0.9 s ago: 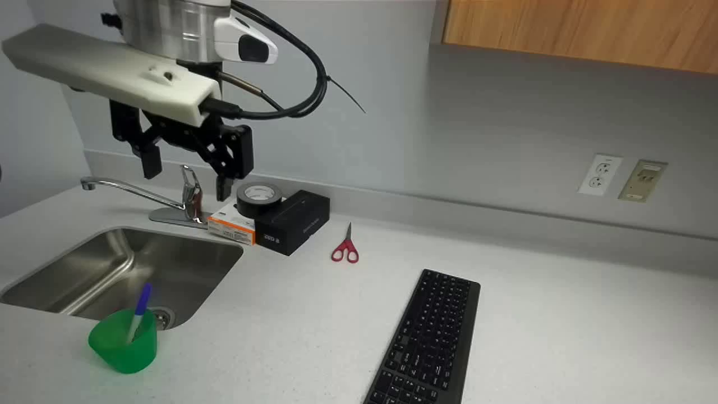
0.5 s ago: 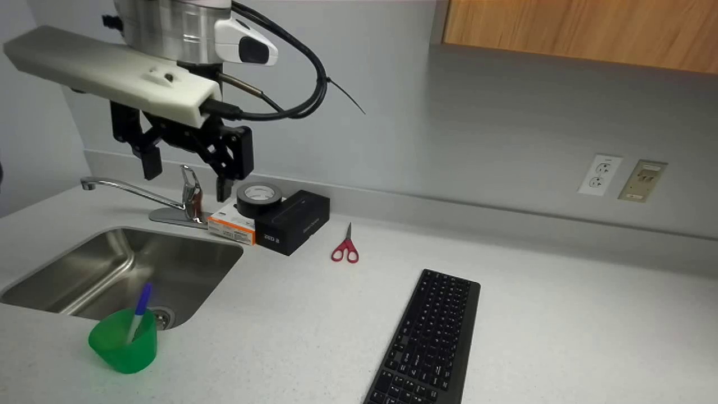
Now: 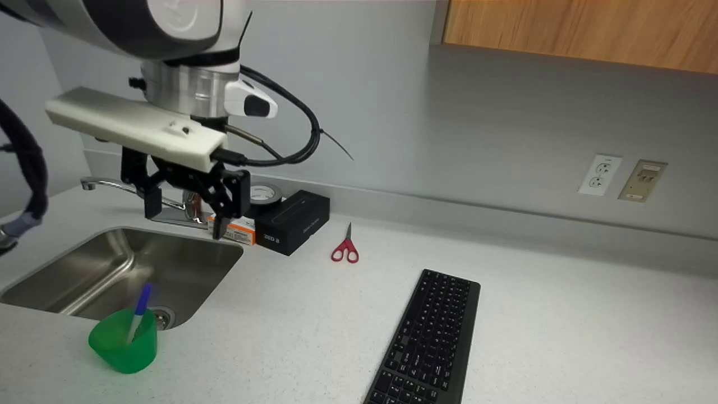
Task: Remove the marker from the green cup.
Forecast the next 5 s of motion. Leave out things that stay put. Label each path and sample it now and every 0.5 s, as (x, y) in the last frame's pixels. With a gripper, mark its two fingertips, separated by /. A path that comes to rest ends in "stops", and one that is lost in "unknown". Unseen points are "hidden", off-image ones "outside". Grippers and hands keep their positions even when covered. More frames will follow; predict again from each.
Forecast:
marker with blue cap: (137, 318) (137, 318) (137, 318) (137, 318) (137, 318) (134, 318) (125, 312) (142, 282) (221, 284) (267, 289) (288, 293)
green plastic cup: (123, 341) (123, 341) (123, 341) (123, 341) (123, 341) (123, 341) (105, 336) stops
gripper: (220, 233)/(159, 214) (200, 279)/(140, 261) (198, 284)/(138, 267) (187, 295)/(130, 282) (169, 299)/(114, 289) (148, 302)/(117, 297) (135, 297)/(125, 295) (152, 258)/(143, 256) (240, 255)/(232, 251) (290, 281)/(285, 277) (308, 274)/(299, 266)

